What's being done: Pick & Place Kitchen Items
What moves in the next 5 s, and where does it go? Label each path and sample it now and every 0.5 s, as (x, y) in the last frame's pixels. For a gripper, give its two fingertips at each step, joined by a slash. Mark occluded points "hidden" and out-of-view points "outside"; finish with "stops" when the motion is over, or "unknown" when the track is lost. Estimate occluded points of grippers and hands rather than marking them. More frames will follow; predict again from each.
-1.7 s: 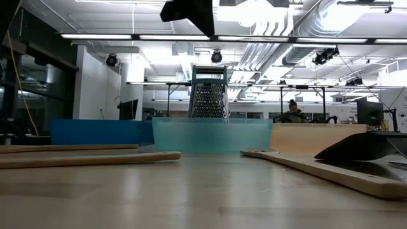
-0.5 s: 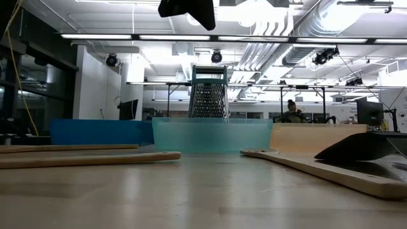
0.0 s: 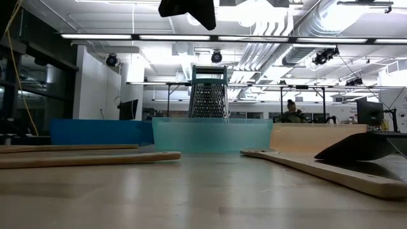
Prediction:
robot's left gripper: (211, 26)/(211, 26) (211, 25)/(211, 25) (211, 25)/(211, 25) (211, 25)/(211, 25) (211, 25)/(211, 25) (211, 25)/(211, 25) (211, 25)/(211, 25) (209, 25)/(209, 25) (198, 14)/(198, 14) (174, 10)/(174, 10) outside

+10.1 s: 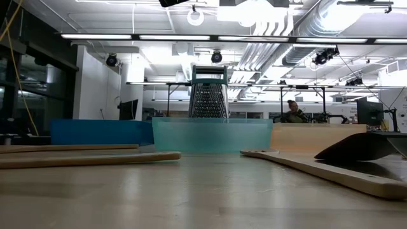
silver table knife: hidden hidden hidden (401, 24) hidden (299, 28) (304, 67) (303, 100) (300, 120) (303, 135) (307, 145)
robot's left gripper: outside outside outside (183, 6)/(183, 6) outside outside (169, 20)/(169, 20) (166, 26)/(166, 26) stops
robot's right gripper: outside outside outside outside outside (323, 45)/(325, 45) (326, 83)/(328, 82) (352, 100)/(352, 97) (338, 118)/(337, 115) (337, 125)/(334, 121) (348, 117)/(349, 112)

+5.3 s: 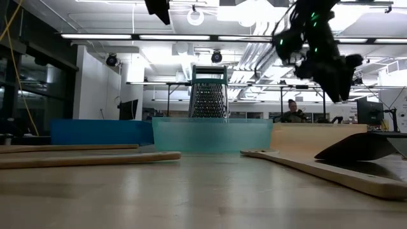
black spatula: (376, 148) (376, 148) (376, 148) (376, 148) (376, 148) (378, 147) (381, 131) (363, 57) (329, 12) (302, 16) (264, 4)
robot's left gripper: (168, 23)/(168, 23) (173, 25)/(173, 25) (146, 60)/(146, 60) (139, 59)/(139, 59) (138, 58)/(138, 58) (137, 58)/(137, 58) (137, 56)/(137, 56) (149, 54)/(149, 54) (206, 21)/(206, 21) outside outside
robot's right gripper: (341, 101)/(349, 98) (345, 74)/(356, 75) (388, 55)/outside outside (405, 152)/outside (379, 168)/outside (401, 168)/(403, 168) (350, 66)/(351, 66) (309, 23)/(309, 23) (288, 10)/(288, 10) outside

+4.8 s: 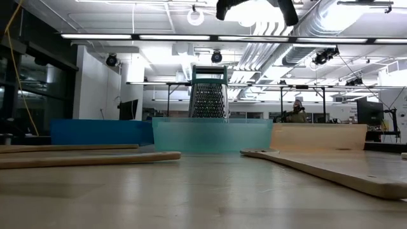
black spatula: (275, 5) (248, 3) (245, 2) (242, 1) (239, 2) (218, 11) (193, 21) (168, 44) (143, 76) (118, 108) (117, 113)
robot's left gripper: outside outside outside outside outside (260, 1)/outside (190, 36)/(193, 33) (129, 54)/(131, 55) (106, 80)/(106, 82) (83, 111)/(84, 113) (82, 117)/(83, 119)
robot's right gripper: outside outside outside outside outside outside outside/(278, 5) outside/(277, 7) outside/(278, 8) outside/(279, 8) outside/(277, 11)

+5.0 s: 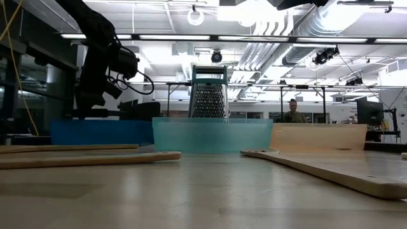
black spatula: (117, 113) (116, 113) (114, 115) (109, 129) stops
robot's left gripper: (82, 117)/(83, 119) (78, 117)/(78, 119) (76, 117)/(76, 118) (77, 116)/(77, 119) (74, 112)/(74, 116) (84, 90)/(86, 91) (82, 65)/(83, 61) (58, 44)/(55, 35) (28, 15)/outside outside outside
robot's right gripper: outside/(277, 11) (268, 5)/(276, 15) (269, 6)/(277, 15) (269, 6)/(277, 15) (269, 6)/(276, 15) (269, 6)/(276, 15) (270, 7)/(277, 16) (271, 7)/(277, 16) (271, 7)/(277, 16) (274, 10)/(280, 19) (274, 10)/(280, 19)

